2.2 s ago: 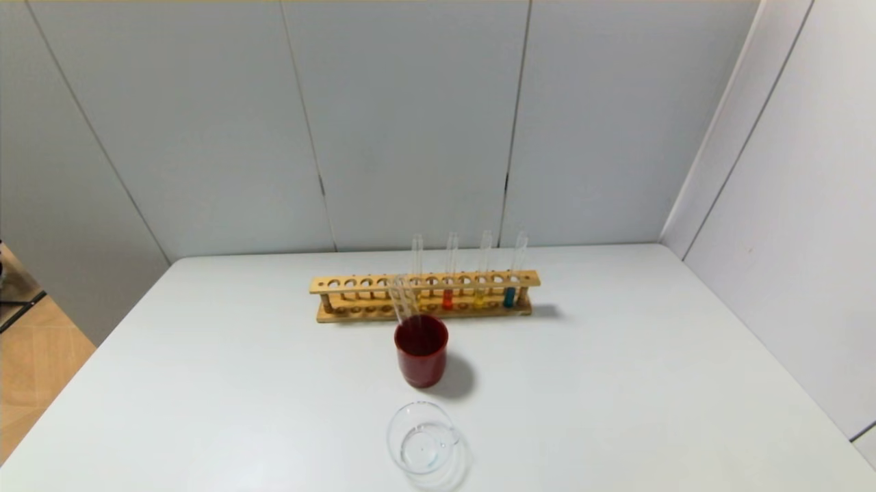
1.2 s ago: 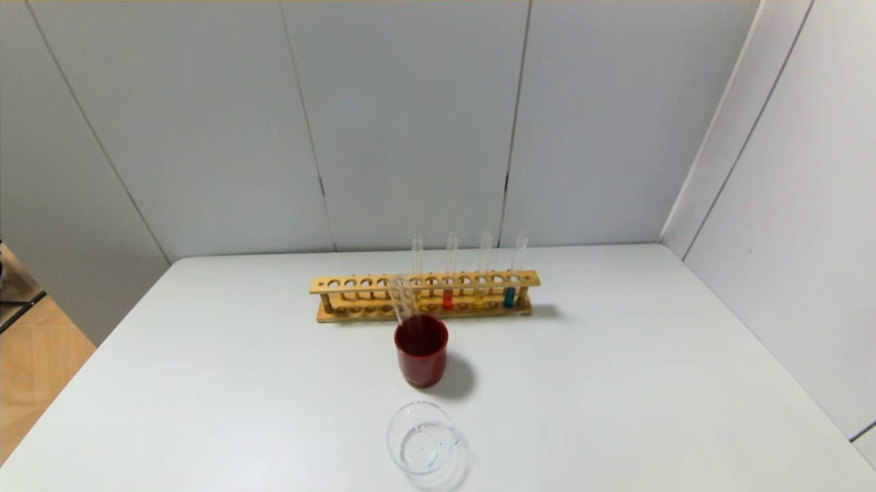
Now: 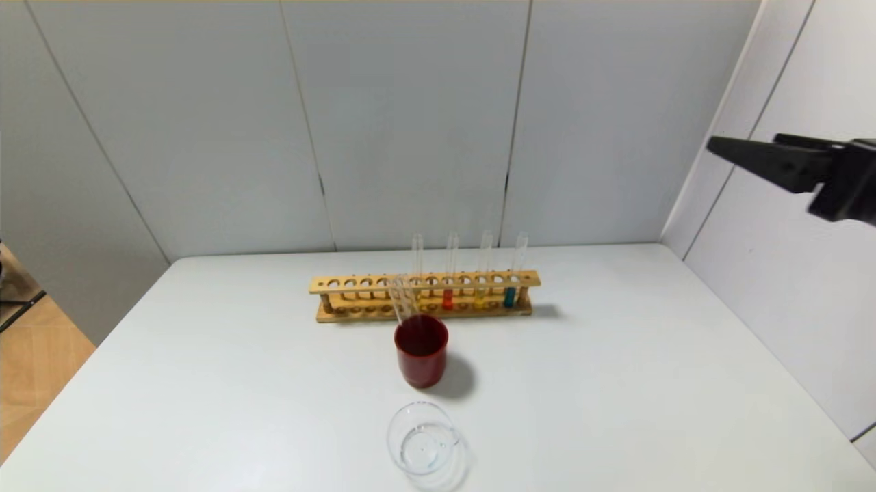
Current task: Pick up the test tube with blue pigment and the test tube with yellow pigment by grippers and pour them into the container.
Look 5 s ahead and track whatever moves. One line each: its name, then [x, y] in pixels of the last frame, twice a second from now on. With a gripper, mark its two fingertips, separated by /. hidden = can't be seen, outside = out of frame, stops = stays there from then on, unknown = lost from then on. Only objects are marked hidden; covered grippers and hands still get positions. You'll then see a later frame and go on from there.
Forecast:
test tube with blue pigment: [516, 271] [516, 271] [516, 271] [516, 271] [516, 271] [516, 271] [516, 271] [516, 270] [516, 268] [519, 248] [538, 190]
robot's right gripper: [740, 127]/[805, 131] [580, 209]/[625, 202] [536, 271]/[575, 254] [519, 272]/[556, 254] [506, 259]/[543, 241] [500, 266]/[536, 248] [496, 264]/[532, 246] [501, 261]/[525, 249] [509, 255]/[515, 252] [509, 242]/[515, 239] [525, 173]/[532, 170]

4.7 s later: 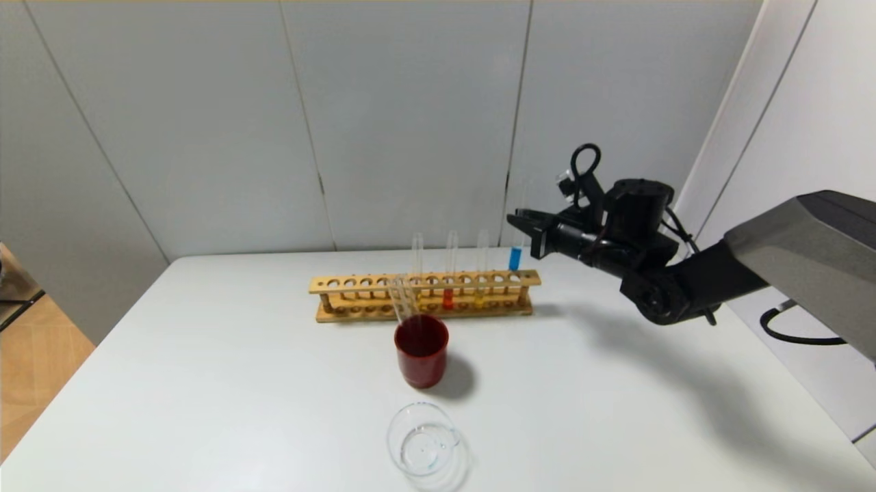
test tube with blue pigment: [523, 230] [551, 155] [602, 163] [639, 293] [625, 336] [572, 368] [532, 355] [515, 365] [504, 367] [494, 367] [486, 366]
robot's right gripper: [513, 214]/[520, 211] [540, 138]/[547, 136] [588, 132]/[596, 129] [623, 269]/[631, 262] [606, 322]/[612, 312] [550, 367]/[554, 354] [501, 345]/[505, 333] [481, 362]/[483, 349] [490, 363]/[490, 351] [479, 362]/[477, 350] [467, 372]/[465, 360]

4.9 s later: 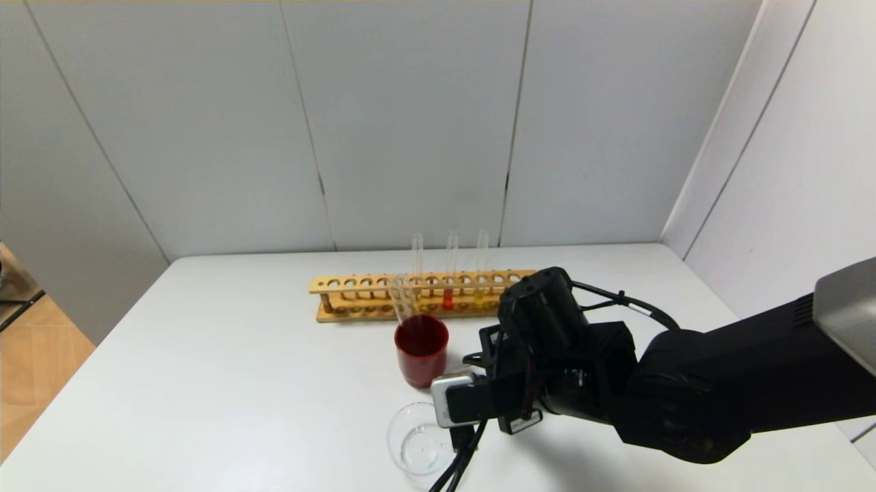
test tube with blue pigment: [486, 366] [483, 367] [480, 367] [480, 367] [481, 368] [481, 367] [480, 363] [477, 357] [474, 356] stops
robot's right gripper: [469, 371]/[467, 358] [475, 372]/[472, 360] [478, 364]/[474, 353] [474, 366]/[470, 355] [477, 369]/[472, 359] [474, 367]/[469, 357] [472, 362]/[467, 352] [470, 359]/[464, 350] [461, 353]/[454, 344] [460, 358]/[452, 349] [456, 364]/[448, 356]

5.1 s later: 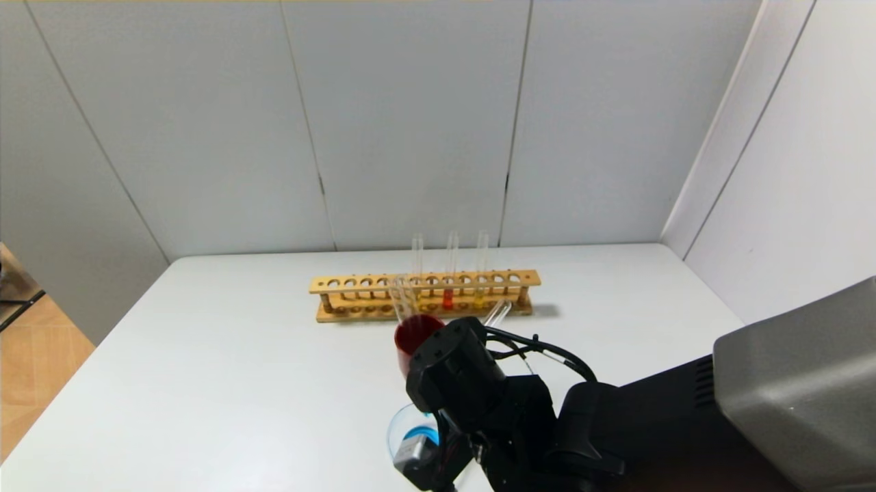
test tube with blue pigment: [468, 358] [467, 354] [466, 352] [464, 349] [456, 334] [449, 258] [449, 254] [440, 290] [435, 315] [434, 322] [434, 323]
robot's right gripper: [456, 364]/[448, 356] [460, 360]/[451, 352] [458, 358]/[449, 351] [456, 353]/[448, 344] [418, 356]/[419, 344] [430, 227]/[442, 222] [440, 232]/[451, 231] [427, 275]/[438, 274] [425, 299]/[435, 297] [417, 310]/[443, 304] [403, 284]/[463, 275]

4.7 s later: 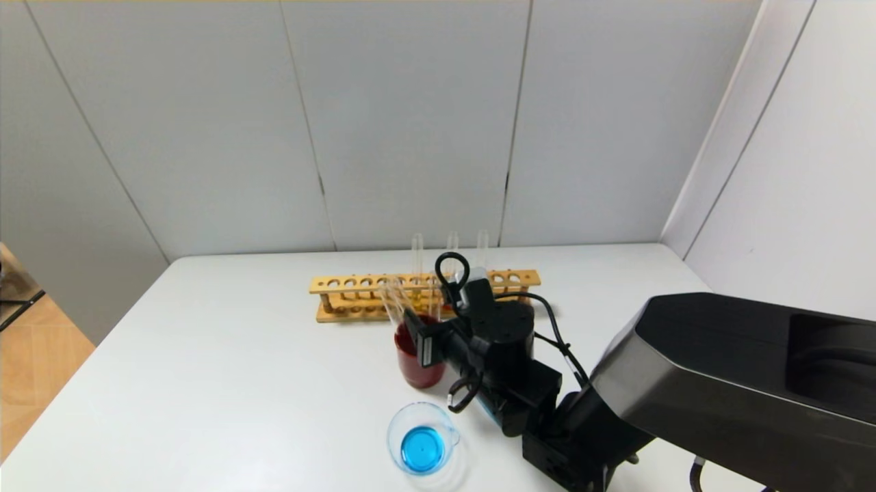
robot's right gripper: [409, 308]/[451, 299] [412, 265]/[474, 258] [489, 256]/[553, 245] [530, 295]/[597, 280] [533, 306]/[599, 292] [492, 282]/[550, 270] [475, 269]/[527, 258] [469, 258]/[520, 248] [461, 257]/[510, 246] [467, 261]/[500, 254] [477, 256]/[485, 254]

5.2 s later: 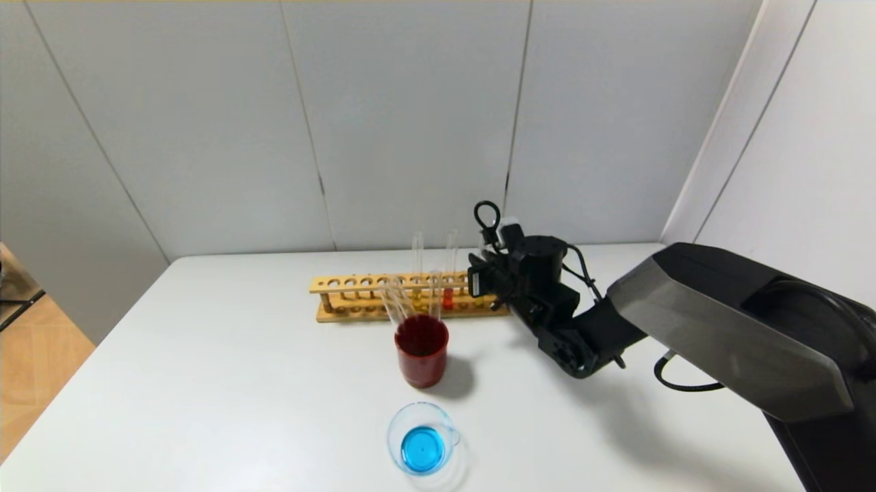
test tube with yellow pigment: [482, 264] [511, 231] [539, 197] [567, 195] [571, 308] [531, 352] [505, 367] [491, 373] [494, 378] [495, 372] [491, 367]
robot's right gripper: [478, 249]/[486, 248] [487, 191]/[496, 189] [521, 116]/[532, 116] [554, 185]/[567, 181] [555, 307]/[566, 297] [512, 351]/[520, 339] [487, 364]/[491, 351] [474, 365]/[476, 353] [485, 383]/[484, 370] [485, 368]/[483, 356] [487, 364]/[484, 353]

